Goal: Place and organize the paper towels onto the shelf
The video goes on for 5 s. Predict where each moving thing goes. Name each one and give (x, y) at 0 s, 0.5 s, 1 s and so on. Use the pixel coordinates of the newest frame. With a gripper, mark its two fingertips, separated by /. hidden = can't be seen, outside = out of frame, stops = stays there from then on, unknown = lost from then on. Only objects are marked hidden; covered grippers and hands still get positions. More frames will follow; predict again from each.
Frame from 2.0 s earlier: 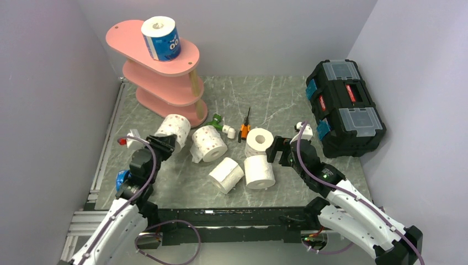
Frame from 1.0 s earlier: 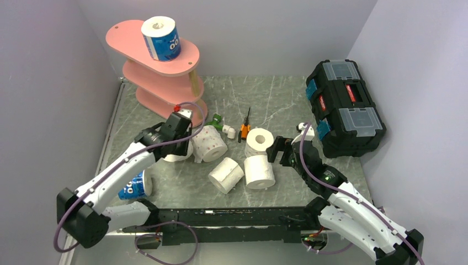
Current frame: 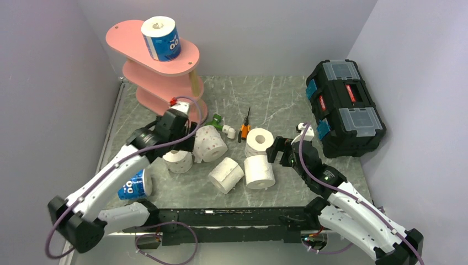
white dotted paper roll: (178, 155) (178, 155) (178, 155) (178, 155) (178, 155) (177, 155) (176, 155) (171, 146) (164, 116) (161, 98) (164, 90)
robot's left gripper: (167, 138)/(190, 142) (145, 160)/(164, 147) (152, 164)/(168, 149) (157, 165)/(172, 150) (159, 165)/(172, 152) (161, 162)/(171, 152) (164, 159)/(169, 153) (158, 150)/(163, 144) (150, 120)/(156, 114) (149, 101)/(154, 94) (152, 97)/(157, 91)

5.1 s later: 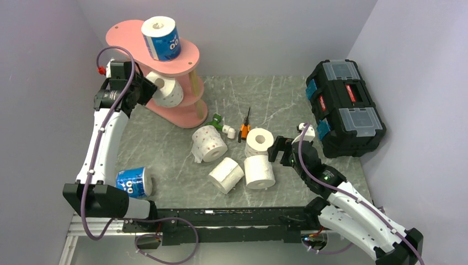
robot's left gripper: (152, 94)/(157, 87) (156, 92)/(160, 85) (155, 91)/(161, 81) (156, 92)/(163, 82) (146, 98)/(159, 80) (146, 117)/(164, 111) (162, 113)/(183, 111) (158, 106)/(180, 102) (157, 101)/(179, 97) (155, 98)/(175, 92) (151, 95)/(171, 88)

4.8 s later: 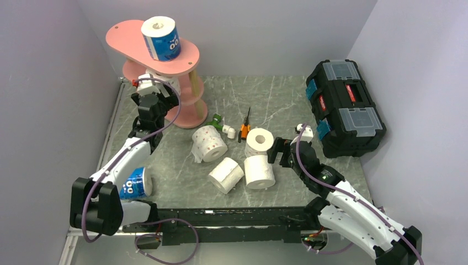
robot's left gripper: (152, 97)/(173, 90) (149, 93)/(169, 86) (151, 91)/(170, 84) (148, 89)/(167, 82) (148, 90)/(168, 83) (142, 93)/(162, 84) (130, 138)/(150, 123) (173, 159)/(188, 153) (189, 159)/(201, 153) (186, 155)/(198, 150) (183, 156)/(194, 151)
robot's right gripper: (268, 151)/(289, 153) (269, 150)/(290, 153) (269, 150)/(289, 153) (269, 151)/(289, 153) (269, 151)/(290, 153) (269, 150)/(290, 152) (270, 149)/(290, 152) (268, 150)/(288, 152) (260, 149)/(278, 149) (244, 137)/(263, 135) (234, 131)/(249, 130)

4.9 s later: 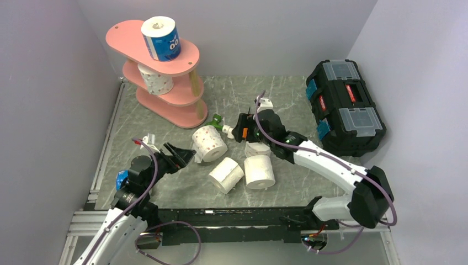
white dotted paper roll with loose sheet: (209, 143) (209, 143) (207, 144) (200, 144) (194, 143) stops
robot's left gripper: (183, 156)/(194, 150) (183, 161)/(194, 155) (183, 163)/(194, 157) (179, 164)/(190, 158) (181, 164)/(190, 156) (187, 160)/(194, 151) (190, 159)/(197, 149) (190, 156)/(198, 146) (191, 153)/(198, 143) (191, 150)/(196, 144) (190, 148)/(193, 145)
robot's right gripper: (233, 131)/(250, 130) (233, 136)/(240, 135) (223, 144)/(230, 143) (214, 154)/(220, 153) (208, 156)/(214, 155) (221, 154)/(231, 152) (233, 149)/(245, 146) (245, 145)/(258, 143) (253, 149)/(266, 146) (256, 149)/(269, 147) (258, 150)/(271, 149)

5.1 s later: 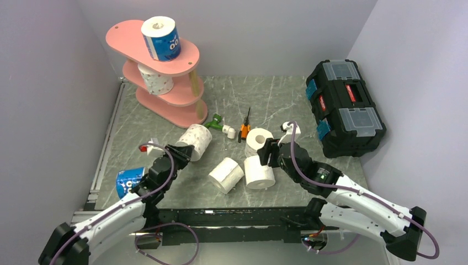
white dotted paper roll with loose sheet: (194, 143) (184, 143) (178, 146) (181, 155) (185, 164) (185, 165) (185, 165) (185, 165) (185, 165) (185, 164) (180, 152)
robot's left gripper: (189, 148)/(192, 145) (182, 130)/(187, 129) (178, 143)/(185, 145) (187, 157)/(192, 159) (184, 153)/(202, 161) (149, 148)/(172, 141) (157, 168)/(176, 154) (162, 171)/(180, 157) (166, 172)/(181, 160) (170, 169)/(179, 162) (172, 168)/(177, 163)

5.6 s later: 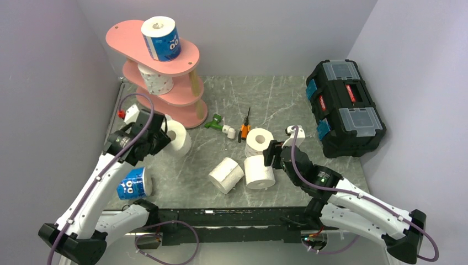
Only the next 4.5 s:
white dotted paper roll with loose sheet: (175, 139) (167, 113) (166, 101) (167, 96) (170, 95) (171, 94) (173, 92) (175, 89) stops
robot's left gripper: (161, 144)/(167, 139) (153, 125)/(156, 118) (156, 105)/(159, 97) (157, 104)/(160, 97) (160, 102)/(163, 94) (162, 100)/(165, 91) (163, 98)/(165, 90) (164, 95)/(167, 88) (165, 96)/(168, 85) (165, 98)/(169, 82)

